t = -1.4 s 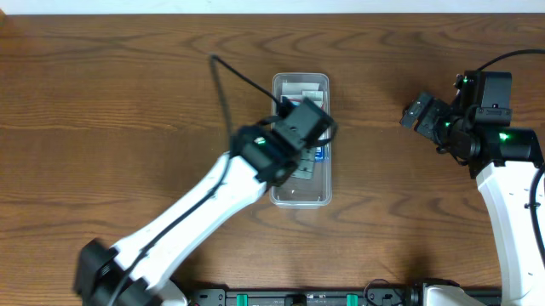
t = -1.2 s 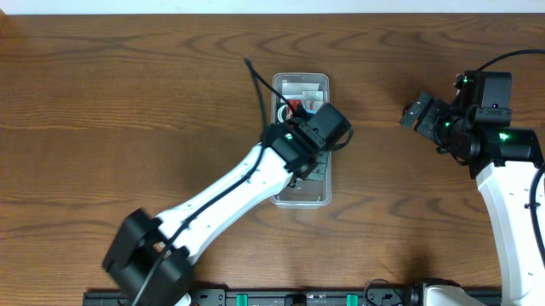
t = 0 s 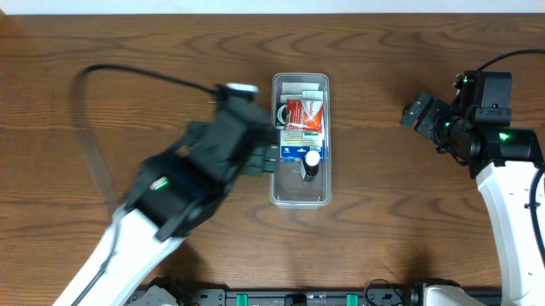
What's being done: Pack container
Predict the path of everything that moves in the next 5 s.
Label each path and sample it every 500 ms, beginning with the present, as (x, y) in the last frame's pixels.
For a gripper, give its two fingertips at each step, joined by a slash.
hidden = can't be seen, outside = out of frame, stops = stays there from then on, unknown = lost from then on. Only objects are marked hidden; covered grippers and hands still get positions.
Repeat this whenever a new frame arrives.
robot's left gripper: (213, 128)/(265, 134) (172, 143)/(228, 150) (119, 153)/(177, 143) (105, 190)/(157, 176) (101, 213)/(150, 197) (124, 212)/(169, 198) (139, 207)/(181, 194) stops
robot's right gripper: (406, 109)/(444, 131) (406, 109)/(444, 131) (406, 109)/(444, 131) (406, 109)/(444, 131) (406, 109)/(444, 131) (406, 109)/(444, 131) (406, 109)/(444, 131) (406, 109)/(444, 131) (406, 109)/(444, 131) (409, 108)/(449, 129) (428, 149)/(485, 151)

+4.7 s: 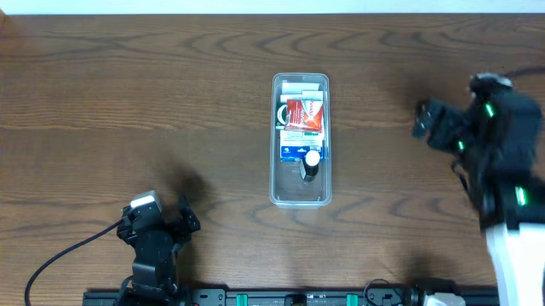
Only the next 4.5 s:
robot's left gripper: (139, 207)/(181, 194) (139, 207)/(181, 193) (139, 207)/(181, 193) (139, 207)/(181, 193) (139, 207)/(181, 193) (139, 207)/(181, 194) (132, 192)/(174, 177) (117, 197)/(158, 176) stops
robot's right gripper: (421, 105)/(468, 117) (429, 168)/(487, 169) (414, 185)/(466, 186) (400, 183)/(446, 183) stops

